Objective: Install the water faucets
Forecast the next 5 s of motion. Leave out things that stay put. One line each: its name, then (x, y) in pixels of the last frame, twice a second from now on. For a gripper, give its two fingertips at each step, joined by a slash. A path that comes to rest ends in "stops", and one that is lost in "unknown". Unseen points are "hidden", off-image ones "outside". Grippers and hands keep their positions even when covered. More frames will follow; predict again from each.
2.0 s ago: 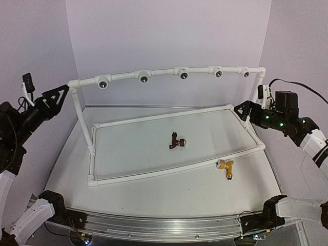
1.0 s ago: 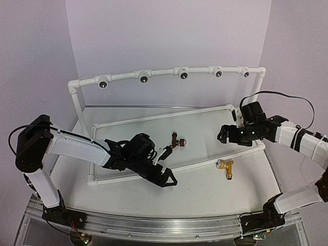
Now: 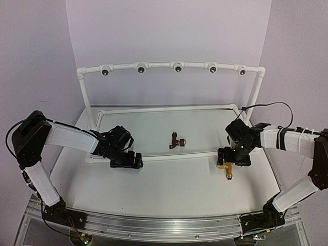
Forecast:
yellow faucet: (225, 168) (225, 167) (222, 163) (205, 145) (191, 132) (175, 129) (171, 128) (165, 127) (163, 132) (169, 140) (169, 141)
left gripper: (142, 166)/(141, 163) (153, 161)/(153, 159) (158, 151)/(158, 149) (171, 150)/(171, 148) (180, 149)/(180, 146) (182, 147)/(179, 141) (175, 147)/(173, 143) (166, 147)/(165, 144) (162, 145)/(161, 143) (167, 139)/(165, 137) (167, 139)/(165, 137)
right gripper: (218, 166)/(219, 158) (223, 174)/(223, 166) (220, 169)/(220, 163) (203, 150)/(204, 147) (187, 138)/(190, 135) (171, 134)/(174, 132) (168, 137)/(170, 134) (176, 135)/(177, 132) (184, 133)/(181, 127) (178, 140)/(166, 129) (173, 144)/(164, 135)

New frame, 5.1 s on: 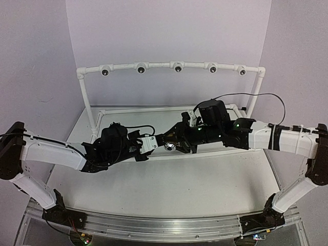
yellow faucet: (169, 141) (170, 144) (171, 146) (182, 144) (214, 135) (246, 127) (254, 125) (257, 123) (251, 116) (243, 109) (241, 96)
white pipe frame with sockets: (170, 108) (170, 108) (170, 108) (170, 108) (170, 108) (170, 108) (170, 108) (169, 108) (163, 112) (155, 117) (153, 118)
left gripper: (167, 139)/(165, 137) (169, 142)/(167, 140) (170, 144)/(167, 142) (172, 144)/(169, 142) (179, 145)/(177, 142) (186, 145)/(185, 142) (202, 161)/(200, 155) (201, 160)/(198, 155) (194, 164)/(192, 158) (187, 170)/(185, 164) (185, 171)/(183, 166)
right gripper: (172, 145)/(163, 136) (174, 147)/(164, 136) (171, 147)/(163, 138) (178, 142)/(174, 137) (209, 133)/(208, 128) (241, 124)/(242, 119) (249, 120)/(250, 117) (252, 119)/(253, 116) (246, 116)/(249, 111) (238, 110)/(240, 104) (237, 97)/(239, 92)

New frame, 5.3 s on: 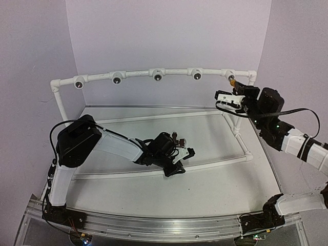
yellow faucet: (240, 88) (239, 87) (239, 86) (238, 85) (237, 84) (236, 84) (236, 84) (236, 84) (235, 84) (233, 83) (232, 83)
right gripper: (236, 89)/(238, 84) (235, 87)/(237, 82) (235, 87)/(237, 81) (234, 85)/(236, 80) (233, 84)/(236, 79) (232, 83)/(235, 78) (231, 82)/(235, 78) (231, 81)/(235, 78) (230, 80)/(235, 77) stops

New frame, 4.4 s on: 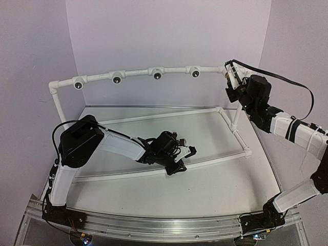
yellow faucet: (234, 84) (232, 83) (231, 82) (229, 82) (228, 82) (227, 81) (227, 80) (227, 79) (227, 78) stops
right gripper: (229, 79)/(234, 77) (228, 79)/(234, 77) (227, 78)/(233, 76) (227, 76)/(232, 77) (227, 75)/(231, 77) (227, 74)/(231, 78) (228, 73)/(231, 78) (230, 73)/(230, 79) (231, 73)/(230, 79) stops

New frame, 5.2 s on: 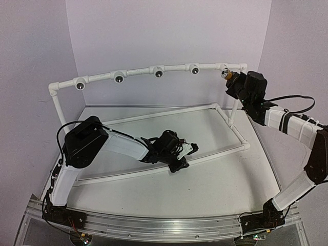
yellow faucet: (229, 76) (229, 81) (226, 106) (221, 149) (220, 147) (219, 145) (196, 135) (175, 122) (166, 113) stops
left gripper: (189, 166)/(187, 160) (189, 166)/(187, 161) (189, 167)/(187, 161) (189, 168)/(186, 162) (188, 178)/(186, 173) (187, 165)/(187, 162) (167, 142)/(167, 139) (156, 128)/(157, 122) (159, 119)/(163, 105) (161, 119)/(163, 106) (162, 119)/(162, 108)
right gripper: (234, 73)/(229, 78) (236, 75)/(230, 80) (241, 82)/(235, 85) (225, 94)/(223, 100) (211, 143)/(213, 135) (213, 149)/(212, 140) (193, 141)/(196, 135) (174, 130)/(178, 122) (165, 121)/(169, 110) (168, 118)/(168, 114) (170, 115)/(167, 118)

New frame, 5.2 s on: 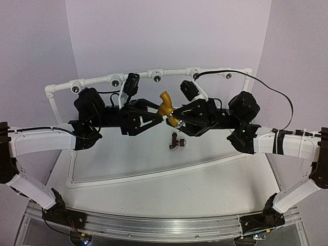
yellow faucet: (168, 111) (167, 121) (165, 131) (166, 135) (166, 134) (166, 135) (166, 138) (189, 130) hidden hidden hidden
left gripper: (163, 119)/(162, 109) (161, 128)/(160, 120) (159, 137)/(159, 132) (159, 140)/(158, 136) (157, 139)/(157, 135) (157, 141)/(156, 136) (158, 144)/(156, 137) (156, 143)/(152, 133) (177, 156)/(176, 151) (197, 166)/(197, 162) (213, 171)/(211, 167)
right gripper: (172, 113)/(167, 120) (169, 120)/(168, 122) (167, 127)/(169, 123) (162, 132)/(165, 127) (162, 130)/(165, 126) (159, 132)/(162, 128) (156, 136)/(160, 132) (181, 127)/(184, 123) (220, 111)/(223, 107) (229, 107)/(233, 102) (232, 105)/(235, 100)

